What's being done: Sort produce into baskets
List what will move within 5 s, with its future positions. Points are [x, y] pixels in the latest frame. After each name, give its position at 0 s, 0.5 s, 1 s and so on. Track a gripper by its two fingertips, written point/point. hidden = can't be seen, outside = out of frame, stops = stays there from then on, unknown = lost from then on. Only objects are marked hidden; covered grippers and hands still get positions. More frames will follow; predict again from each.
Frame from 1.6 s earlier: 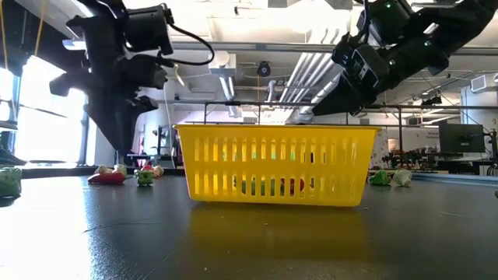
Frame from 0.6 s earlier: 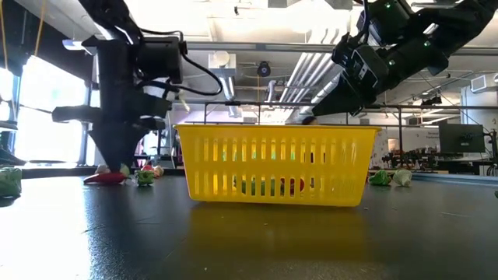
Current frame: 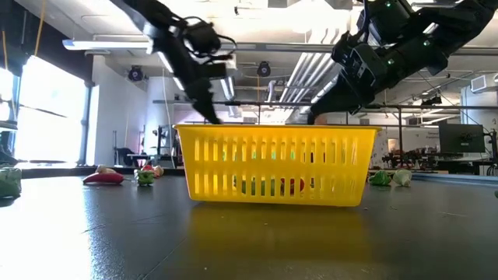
left gripper: [217, 128]/[222, 127] [222, 135]/[230, 133] [228, 142]/[238, 140] [232, 140]/[243, 138] [233, 99]/[238, 98] [162, 86]/[175, 77] [99, 84]/[118, 70] [17, 129]/[66, 121] [0, 168]/[11, 159] [0, 179]/[0, 170] [0, 184]/[0, 177]

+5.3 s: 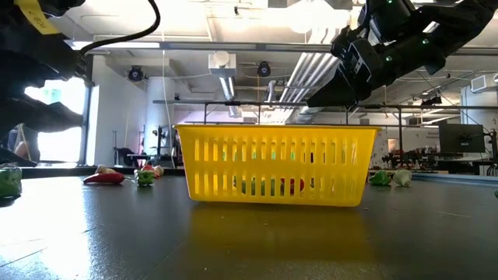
left gripper: [0, 187]/[0, 180] [79, 142]/[85, 139] [171, 122]/[179, 119] [235, 132]/[241, 130] [235, 141]/[240, 139] [230, 143]/[241, 140] [237, 122]/[246, 119] [234, 103]/[240, 99] [186, 116]/[192, 113] [150, 149]/[158, 146] [134, 176]/[151, 170]
right gripper: [309, 107]/[307, 102] [309, 106]/[306, 101] [307, 104]/[305, 99] [305, 100]/[302, 95] [305, 101]/[303, 95] [305, 102]/[303, 97] [312, 113]/[309, 109] [318, 123]/[315, 119] [313, 116]/[310, 112] stops

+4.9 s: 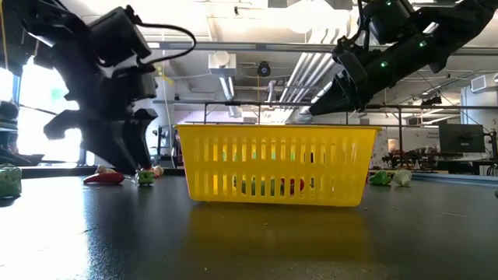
left gripper: [133, 175]/[149, 169] [140, 181]/[156, 173] [180, 136]/[189, 132] [241, 135]/[248, 131] [236, 146]/[247, 142] [252, 127]/[261, 124] [276, 93]/[281, 88] [272, 85]/[275, 76] [274, 76]/[278, 65] [276, 66]/[279, 54] [273, 66]/[276, 56]
right gripper: [311, 115]/[308, 110] [311, 115]/[308, 110] [310, 111]/[307, 107] [304, 102]/[302, 97] [307, 106]/[304, 101] [324, 106]/[320, 102] [381, 106]/[374, 103] outside outside outside [464, 158]/[451, 149]

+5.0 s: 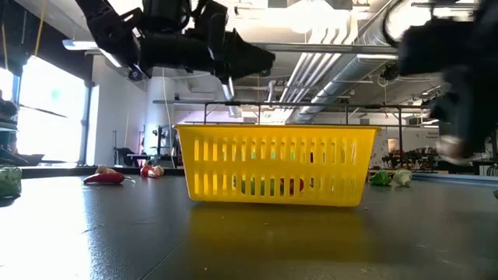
beige garlic bulb: [453, 149] [307, 121] [282, 121] hidden hidden hidden hidden hidden hidden hidden hidden
left gripper: [272, 66]/[275, 56] [233, 51]/[235, 40] [220, 49]/[220, 41] [220, 52]/[220, 42] [220, 58]/[220, 49] [218, 70]/[219, 63] [210, 84]/[213, 80] [183, 120]/[189, 118] [159, 146]/[164, 144] [151, 165]/[159, 164] [149, 165]/[158, 166]
right gripper: [464, 158]/[451, 149] [310, 126]/[305, 121] [281, 130]/[276, 127] [273, 144]/[266, 142] [275, 145]/[264, 143] [278, 137]/[267, 134] [302, 134]/[291, 128] [332, 133]/[323, 127] [336, 134]/[329, 128] stops

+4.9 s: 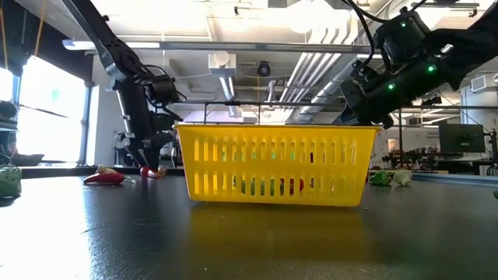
small round red vegetable: [147, 170] [156, 156] [162, 148] hidden hidden hidden hidden hidden hidden hidden hidden
left gripper: [146, 169]/[156, 170] [155, 156]/[163, 155] [180, 146]/[187, 144] [223, 143]/[230, 142] [229, 144]/[242, 141] [229, 144]/[242, 141] [239, 129]/[248, 126] [229, 110]/[235, 107] [210, 128]/[216, 123] [213, 121]/[218, 117] [213, 121]/[218, 117]
right gripper: [335, 133]/[328, 128] [335, 133]/[328, 128] [335, 133]/[328, 128] [335, 133]/[328, 128] [335, 133]/[328, 128] [337, 135]/[330, 130] [353, 146]/[345, 140] [369, 150]/[363, 145] [412, 145]/[406, 142] [411, 165]/[405, 163] [410, 175]/[404, 172]

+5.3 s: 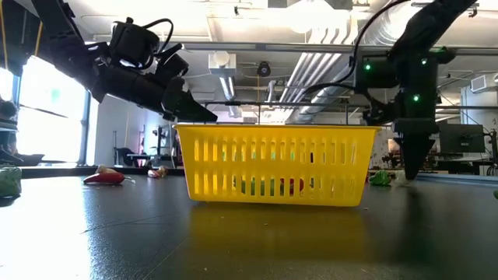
dark green leafy vegetable: [7, 182] [7, 182] [7, 182] [7, 182] [7, 182] [7, 182] [7, 182] [7, 182] [7, 182] [18, 181] [26, 180]
left gripper: [213, 121]/[218, 117] [207, 122]/[212, 118] [201, 123]/[206, 118] [197, 123]/[202, 119] [197, 123]/[202, 119] [191, 123]/[196, 119] [166, 116]/[173, 113] [113, 104]/[132, 93] [20, 135]/[32, 130] [5, 164]/[27, 160] [9, 179]/[40, 175]
right gripper: [410, 180]/[404, 177] [369, 162]/[363, 158] [328, 143]/[322, 140] [281, 140]/[275, 137] [272, 145]/[262, 143] [271, 139]/[260, 136] [282, 120]/[275, 115] [289, 113]/[283, 109] [289, 112]/[284, 108] stops

